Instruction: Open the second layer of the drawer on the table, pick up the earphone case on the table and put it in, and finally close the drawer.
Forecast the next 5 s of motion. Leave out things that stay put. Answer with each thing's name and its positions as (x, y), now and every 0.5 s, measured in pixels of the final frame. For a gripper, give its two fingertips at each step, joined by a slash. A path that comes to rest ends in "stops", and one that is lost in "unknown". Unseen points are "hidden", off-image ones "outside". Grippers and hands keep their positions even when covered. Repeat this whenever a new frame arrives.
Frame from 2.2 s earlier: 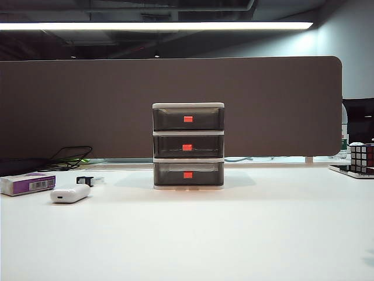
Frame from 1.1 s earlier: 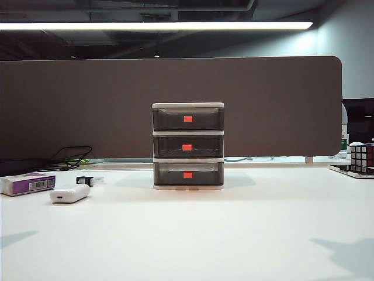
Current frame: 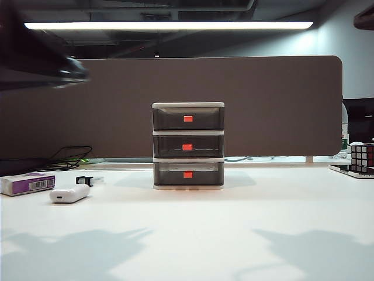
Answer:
robot's left gripper: (81, 73)/(85, 70) (153, 128)/(158, 126) (150, 110)/(185, 104) (154, 148)/(188, 146) (161, 141)/(197, 137) (175, 137)/(210, 133) (167, 146)/(201, 144) (164, 146)/(197, 143) (165, 146)/(198, 143) (169, 145)/(202, 141) (175, 146)/(196, 144)
robot's right gripper: (360, 23)/(360, 23) (308, 41)/(309, 42) (251, 69)/(251, 69) (212, 54)/(212, 54) (196, 68)/(196, 68) (189, 67)/(189, 67) (188, 67)/(188, 67) (187, 91)/(187, 91) (184, 86)/(184, 86) (186, 95)/(186, 95) (187, 96)/(187, 96)

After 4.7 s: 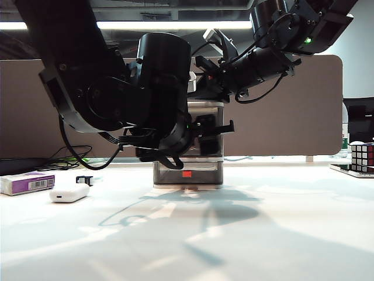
translucent middle drawer with red handle: (188, 146) (188, 146) (188, 146) (188, 146) (188, 147) (188, 148) (188, 148) (188, 148) (192, 148) (200, 149) (212, 150)
robot's left gripper: (171, 146)/(201, 143) (175, 146)/(196, 144) (187, 147)/(190, 147) (188, 147)/(190, 147) (195, 151)/(197, 151) (211, 158)/(213, 157) (211, 161)/(213, 161) (209, 160)/(211, 160) (213, 149)/(215, 149) (223, 150)/(225, 150) (243, 155)/(245, 155)
robot's right gripper: (187, 96)/(187, 96) (187, 96)/(187, 96) (187, 96)/(187, 96) (187, 96)/(187, 96) (187, 98)/(187, 98) (187, 98)/(187, 98) (172, 92)/(173, 92) (163, 82)/(163, 82) (166, 95)/(166, 95) (170, 98)/(170, 98) (170, 99)/(170, 99)

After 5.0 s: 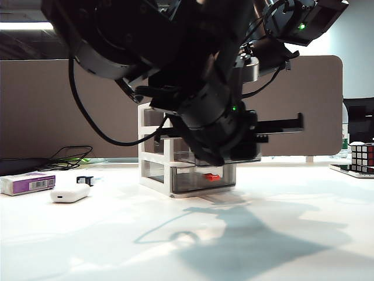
translucent middle drawer with red handle: (211, 150) (221, 152) (227, 153) stops
robot's left gripper: (238, 155)/(241, 155) (272, 164)/(276, 164) (248, 156)/(283, 161) (126, 100)/(149, 110) (83, 106)/(100, 105) (58, 150)/(86, 150) (38, 189)/(78, 185) (53, 185)/(95, 185) (48, 190)/(92, 192) (53, 193)/(98, 194) (58, 195)/(102, 195)

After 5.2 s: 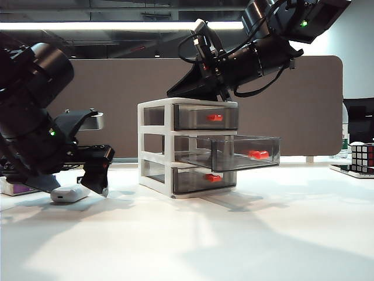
white earphone case: (70, 193) (70, 193) (70, 193) (70, 193) (70, 193) (74, 171) (81, 127) (137, 99) (194, 94) (223, 108) (222, 109)
robot's left gripper: (62, 197)/(106, 198) (58, 197)/(104, 200) (54, 196)/(97, 199) (51, 197)/(86, 198) (62, 197)/(82, 198) (65, 196)/(84, 198) (53, 143)/(73, 143) (131, 102)/(151, 95) (190, 98)/(210, 89) (217, 113)/(236, 105) (216, 114)/(236, 107)

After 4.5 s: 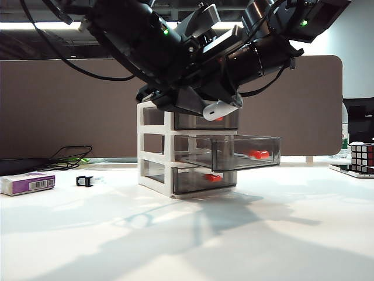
translucent middle drawer with red handle: (227, 153) (228, 153) (228, 153) (228, 153) (228, 153) (228, 153) (228, 153) (225, 153) (211, 151) (194, 149) (190, 149)
white earphone case: (223, 108) (222, 109) (221, 109) (228, 146) (230, 159) (230, 159) (230, 159) (226, 159) (215, 157) (197, 154) (190, 153)
robot's left gripper: (216, 113)/(236, 105) (216, 114)/(236, 107) (215, 116)/(236, 110) (206, 119)/(242, 110) (206, 126)/(229, 120) (258, 144)/(259, 144) (277, 144)/(279, 144) (255, 172)/(256, 172) (240, 160)/(241, 161) (213, 152)/(214, 153) (199, 150)/(201, 150)

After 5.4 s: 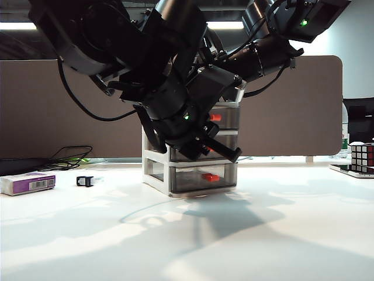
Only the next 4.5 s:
white three-tier drawer cabinet: (191, 148) (200, 147) (202, 147) stops
translucent middle drawer with red handle: (192, 148) (200, 147) (202, 147) stops
robot's left gripper: (198, 149)/(199, 150) (184, 147)/(185, 148) (184, 134)/(185, 134) (138, 61)/(139, 62) (37, 0)/(39, 0) outside outside (0, 105)/(2, 105) outside outside
robot's right gripper: (170, 100)/(170, 100) (172, 101)/(172, 101) (171, 99)/(171, 99) (173, 95)/(173, 95) (210, 13)/(210, 13) (282, 28)/(282, 28) (339, 95)/(339, 95) (357, 133)/(357, 133) outside outside

